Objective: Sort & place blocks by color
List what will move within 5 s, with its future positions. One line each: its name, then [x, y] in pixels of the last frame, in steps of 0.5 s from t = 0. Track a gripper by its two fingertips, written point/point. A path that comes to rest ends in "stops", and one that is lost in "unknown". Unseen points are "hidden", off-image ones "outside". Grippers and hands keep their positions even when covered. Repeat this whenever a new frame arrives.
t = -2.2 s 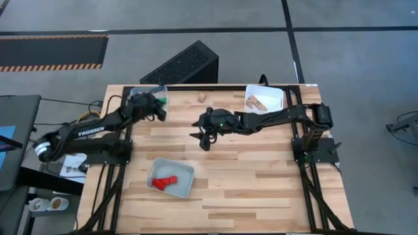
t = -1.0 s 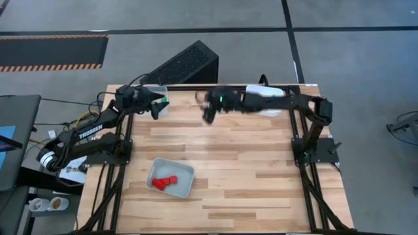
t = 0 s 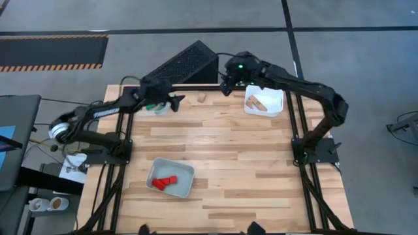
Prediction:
robot's left gripper: [178, 90]/[184, 96] [195, 94]/[200, 100] [200, 96]/[206, 103] [198, 103]/[203, 110] [200, 113]/[203, 121] [206, 113]/[208, 121] [206, 100]/[210, 108] [199, 92]/[205, 98] [198, 95]/[203, 101] [200, 101]/[202, 104] [200, 111]/[201, 113]
robot's right gripper: [220, 79]/[225, 73] [219, 93]/[222, 88] [224, 100]/[227, 95] [225, 108]/[228, 103] [225, 108]/[229, 103] [226, 108]/[229, 103] [226, 107]/[229, 102] [225, 107]/[228, 101] [225, 107]/[228, 102] [225, 108]/[229, 103] [226, 122]/[229, 118]

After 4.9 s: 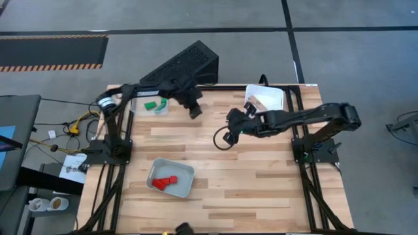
tan wooden block: hidden [199, 119] [198, 118] [198, 118] [197, 116] [200, 120] [208, 117] [216, 114] hidden hidden hidden
robot's left gripper: [201, 109]/[202, 111] [198, 120]/[198, 123] [199, 121]/[199, 125] [197, 121]/[198, 124] [196, 119]/[197, 122] [196, 123]/[197, 126] [196, 122]/[197, 127] [189, 114]/[191, 126] [183, 111]/[184, 124] [186, 115]/[187, 127] [168, 105]/[169, 119]
robot's right gripper: [226, 121]/[229, 117] [213, 116]/[217, 111] [207, 118]/[210, 113] [205, 115]/[207, 110] [200, 121]/[203, 113] [198, 119]/[201, 110] [198, 117]/[198, 115] [218, 108]/[219, 106] [262, 104]/[264, 103] [259, 107]/[265, 102] [238, 118]/[239, 111]

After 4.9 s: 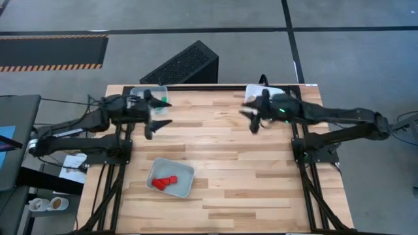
robot's left gripper: [173, 106]/[174, 121] [145, 102]/[146, 117] [152, 109]/[154, 120] [156, 119]/[156, 119] [157, 119]/[157, 119] [162, 124]/[162, 124] stops
robot's right gripper: [240, 110]/[243, 104] [248, 127]/[248, 125] [258, 128]/[258, 127] [261, 129]/[261, 129] [260, 130]/[260, 130] [259, 131]/[259, 130] [257, 133]/[257, 132] [256, 138]/[256, 137] stops

